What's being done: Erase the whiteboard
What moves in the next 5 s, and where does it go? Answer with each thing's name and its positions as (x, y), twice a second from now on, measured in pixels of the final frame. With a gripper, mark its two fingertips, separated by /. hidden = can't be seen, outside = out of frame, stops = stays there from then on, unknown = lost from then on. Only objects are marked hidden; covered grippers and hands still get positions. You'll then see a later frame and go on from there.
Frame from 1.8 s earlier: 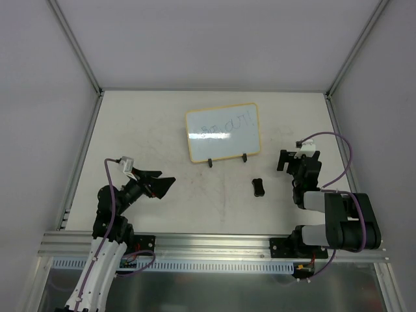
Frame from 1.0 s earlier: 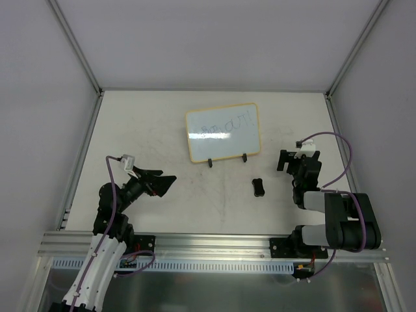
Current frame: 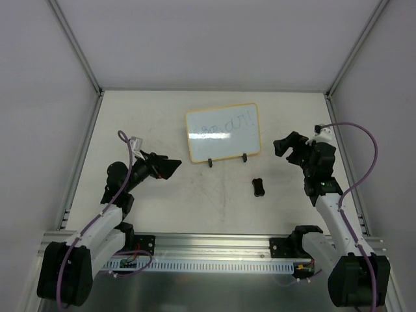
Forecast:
left gripper: (182, 162)/(168, 157) (181, 143)/(171, 137) (183, 131)/(176, 127) (188, 128)/(183, 125) (196, 128)/(192, 125) (198, 131)/(195, 128) stops
right gripper: (276, 154)/(288, 161) (270, 170)/(283, 175) (260, 182)/(276, 185) (257, 187)/(272, 188) (257, 187)/(271, 188) (257, 190)/(269, 189) (253, 190)/(265, 190) (252, 188)/(264, 188) stops

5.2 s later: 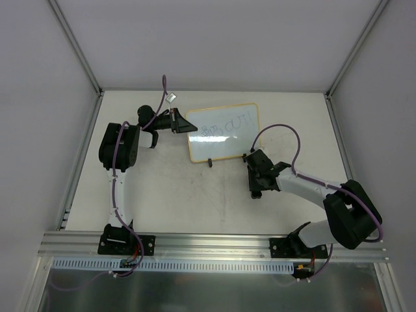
black bone-shaped eraser: (255, 189) (255, 190) (234, 162) (213, 133) (204, 128) (202, 132) (204, 145) (208, 139) (210, 130) (204, 143) (201, 146)
right gripper: (251, 190)/(261, 189) (250, 191)/(260, 190) (229, 162)/(239, 161) (209, 134)/(218, 132) (199, 129)/(208, 127) (197, 133)/(206, 131) (199, 146)/(208, 144) (204, 140)/(213, 138) (205, 131)/(215, 129) (199, 145)/(209, 142) (197, 147)/(206, 144)

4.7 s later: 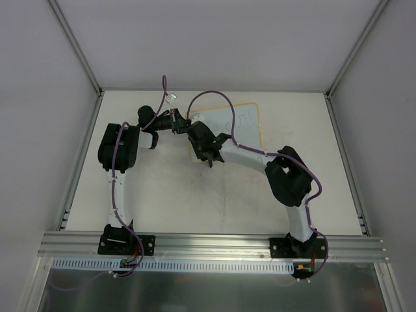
black bone-shaped eraser: (201, 151) (201, 141) (202, 130) (207, 138) (212, 141) (221, 138) (229, 135) (219, 141) (206, 147) (207, 147) (218, 137)
right gripper: (196, 153)/(205, 150) (197, 142)/(206, 139) (198, 131)/(207, 129) (202, 139)/(211, 137) (207, 142)/(216, 140) (217, 138)/(226, 137) (225, 136)/(235, 135) (214, 141)/(224, 140) (202, 148)/(211, 145) (202, 148)/(211, 146) (214, 138)/(223, 136)

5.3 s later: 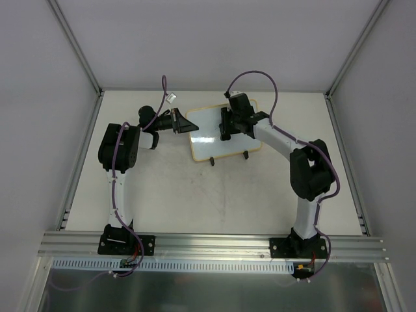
black bone-shaped eraser: (224, 132) (250, 123) (256, 122) (237, 122) (214, 128) (205, 132) (222, 128) (242, 122) (251, 118) (255, 115) (244, 115)
right gripper: (220, 132)/(229, 131) (246, 122)/(256, 123) (252, 122)/(261, 122) (232, 123)/(241, 122) (210, 129)/(219, 127) (201, 133)/(210, 131) (218, 127)/(227, 127) (238, 121)/(247, 122) (247, 117)/(257, 118) (251, 115)/(260, 116) (239, 116)/(249, 116)

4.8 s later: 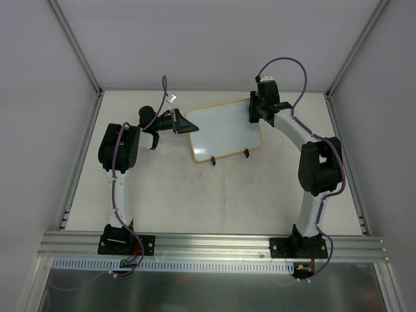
black bone-shaped eraser: (254, 114) (224, 119) (227, 114) (243, 109) (254, 110) (257, 125) (258, 141) (261, 156) (262, 171) (256, 184) (253, 186)
right gripper: (250, 114)/(259, 114) (220, 119)/(230, 118) (223, 114)/(232, 114) (239, 108)/(248, 109) (250, 110)/(259, 111) (253, 124)/(262, 126) (254, 141)/(263, 142) (257, 156)/(266, 157) (258, 171)/(268, 172) (252, 184)/(261, 183) (247, 186)/(259, 185)

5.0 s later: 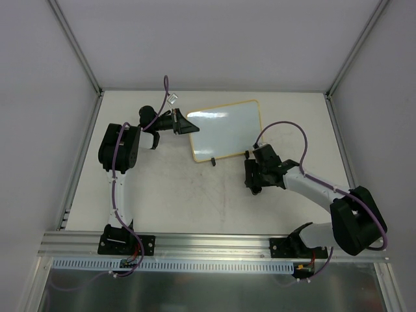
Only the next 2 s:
left gripper: (200, 131)/(198, 129) (200, 133)/(197, 130) (194, 133)/(191, 130) (184, 136)/(177, 132) (176, 141)/(161, 137)
right gripper: (247, 186)/(259, 185) (248, 183)/(259, 184) (250, 174)/(263, 176) (255, 169)/(269, 171) (259, 178)/(272, 181)

